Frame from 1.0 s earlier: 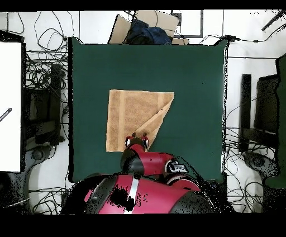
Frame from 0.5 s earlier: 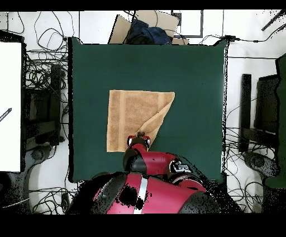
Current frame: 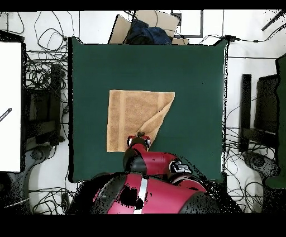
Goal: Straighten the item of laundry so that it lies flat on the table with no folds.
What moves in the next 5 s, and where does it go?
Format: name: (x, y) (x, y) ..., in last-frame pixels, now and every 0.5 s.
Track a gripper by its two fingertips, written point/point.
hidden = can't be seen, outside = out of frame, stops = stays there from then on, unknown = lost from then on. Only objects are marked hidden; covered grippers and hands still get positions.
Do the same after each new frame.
tan towel: (136, 119) (138, 120) (139, 120) (139, 121) (140, 121) stops
gripper: (141, 133)/(141, 133) (146, 135)/(146, 135) (153, 139)/(153, 139) (155, 140)/(155, 140) (157, 141)/(157, 141) (162, 143)/(162, 143) (159, 142)/(160, 142) (155, 142)/(163, 142) (154, 142)/(162, 142) (151, 143)/(160, 143) (154, 147)/(163, 147)

